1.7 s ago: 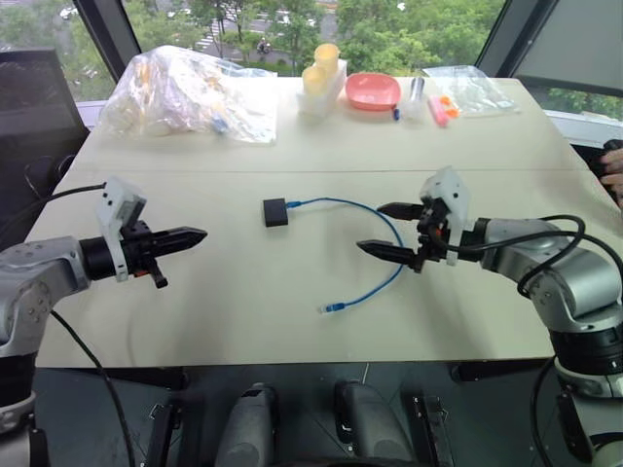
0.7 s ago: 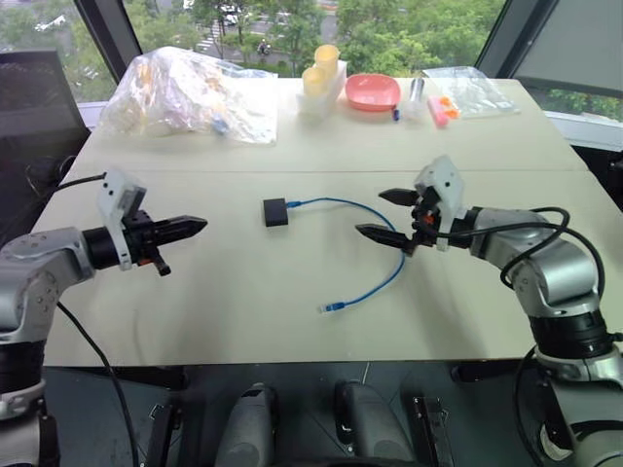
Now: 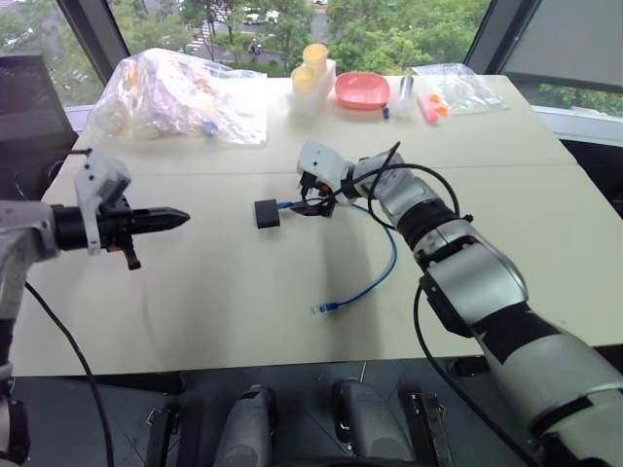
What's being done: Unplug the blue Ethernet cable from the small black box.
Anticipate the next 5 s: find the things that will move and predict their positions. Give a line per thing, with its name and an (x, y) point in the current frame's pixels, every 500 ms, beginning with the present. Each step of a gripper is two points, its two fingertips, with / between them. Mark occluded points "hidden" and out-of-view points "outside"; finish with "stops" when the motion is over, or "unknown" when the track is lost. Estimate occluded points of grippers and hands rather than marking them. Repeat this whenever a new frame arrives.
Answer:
small black box: (267, 213) (264, 215) (261, 216) (260, 216) (260, 216) (260, 216) (260, 216) (266, 201) (279, 161) (294, 113) (300, 98)
blue Ethernet cable: (349, 249) (345, 250) (343, 250) (342, 250) (342, 250) (342, 250) (342, 250) (344, 240) (351, 208) (359, 171) (363, 157)
left gripper: (190, 215)/(189, 218) (169, 230)/(168, 233) (166, 233)/(165, 235) (191, 216)/(190, 218) (193, 210)/(192, 213) (191, 207)/(190, 210) (189, 204)/(187, 207) (189, 197)/(188, 199) (222, 164)/(220, 167) (261, 125)/(259, 128) (289, 102)/(285, 105)
right gripper: (290, 208)/(304, 186) (289, 214)/(298, 193) (288, 217)/(294, 197) (286, 216)/(292, 197) (286, 213)/(291, 197) (288, 209)/(291, 198) (290, 205)/(291, 198) (295, 186)/(297, 181) (315, 139)/(318, 134) (338, 84)/(342, 79) (346, 67)/(351, 61)

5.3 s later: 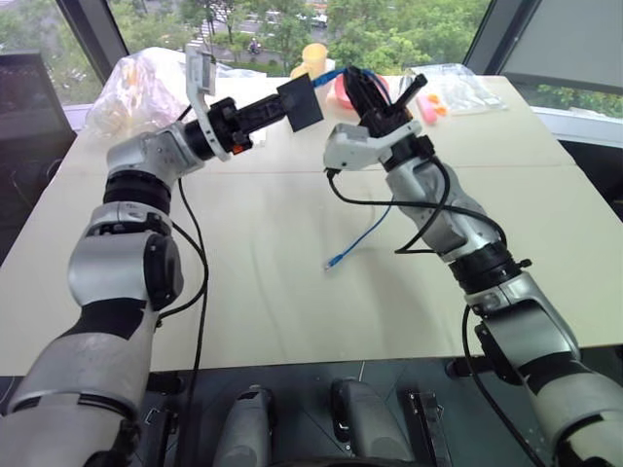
small black box: (300, 102) (297, 105) (275, 155) (286, 169) (293, 172) (294, 171) (296, 173) (296, 173) (293, 169) (303, 171) (275, 169)
blue Ethernet cable: (364, 160) (364, 163) (356, 193) (382, 209) (386, 212) (385, 212) (385, 213) (385, 214) (382, 214) (388, 217) (371, 210)
left gripper: (298, 97)/(295, 101) (297, 107)/(294, 109) (275, 157)/(275, 151) (283, 173)/(284, 163) (292, 175)/(292, 165) (293, 174)/(293, 164) (295, 176)/(295, 166) (295, 176)/(295, 166) (292, 172)/(292, 162) (301, 175)/(302, 164) (274, 173)/(274, 163)
right gripper: (345, 72)/(350, 66) (342, 79)/(349, 74) (330, 171)/(358, 138) (349, 161)/(362, 125) (325, 169)/(332, 139) (319, 166)/(325, 155) (319, 172)/(324, 160) (312, 178)/(321, 155) (314, 171)/(320, 160) (325, 173)/(332, 162) (349, 164)/(354, 154)

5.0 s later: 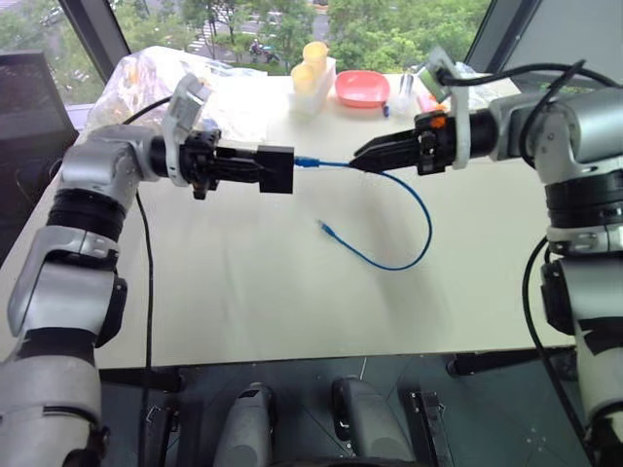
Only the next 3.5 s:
small black box: (275, 169) (288, 174) (289, 172) (289, 170) (286, 167) (278, 161) (291, 171) (301, 190)
blue Ethernet cable: (371, 210) (378, 215) (378, 216) (376, 217) (380, 218) (391, 217) (392, 231) (392, 239)
left gripper: (274, 173)/(274, 163) (287, 177)/(287, 168) (288, 175)/(288, 167) (288, 173)/(288, 164) (285, 169)/(285, 161) (277, 162)/(277, 154) (292, 175)/(288, 168) (304, 195)/(297, 188)
right gripper: (349, 164)/(354, 154) (314, 162)/(319, 154) (311, 165)/(317, 156) (309, 166)/(315, 158) (318, 164)/(325, 156) (345, 158)/(350, 151) (355, 176)/(375, 157) (357, 164)/(388, 139)

